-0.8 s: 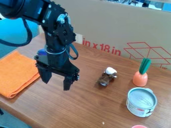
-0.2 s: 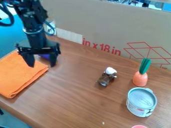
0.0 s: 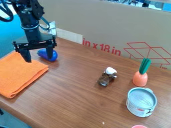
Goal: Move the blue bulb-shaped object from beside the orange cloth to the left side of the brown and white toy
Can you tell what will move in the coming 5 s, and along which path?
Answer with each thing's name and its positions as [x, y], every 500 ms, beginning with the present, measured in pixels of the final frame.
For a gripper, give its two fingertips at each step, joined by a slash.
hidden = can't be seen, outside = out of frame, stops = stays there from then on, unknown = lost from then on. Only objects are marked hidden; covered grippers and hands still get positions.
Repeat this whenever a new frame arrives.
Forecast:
blue bulb-shaped toy: [48, 55] [48, 55] [48, 55] [46, 55] [45, 56] [48, 55] [71, 49] [94, 57] [96, 68] [95, 68] [95, 69]
black robot gripper: [29, 63]/[50, 59] [34, 60]/[50, 53] [37, 56]/[49, 48] [40, 58]/[51, 50] [40, 62]/[50, 54] [43, 60]/[54, 54] [64, 51]/[79, 50] [87, 58]/[101, 60] [89, 67]/[103, 71] [87, 68]/[103, 72] [86, 72]/[104, 75]

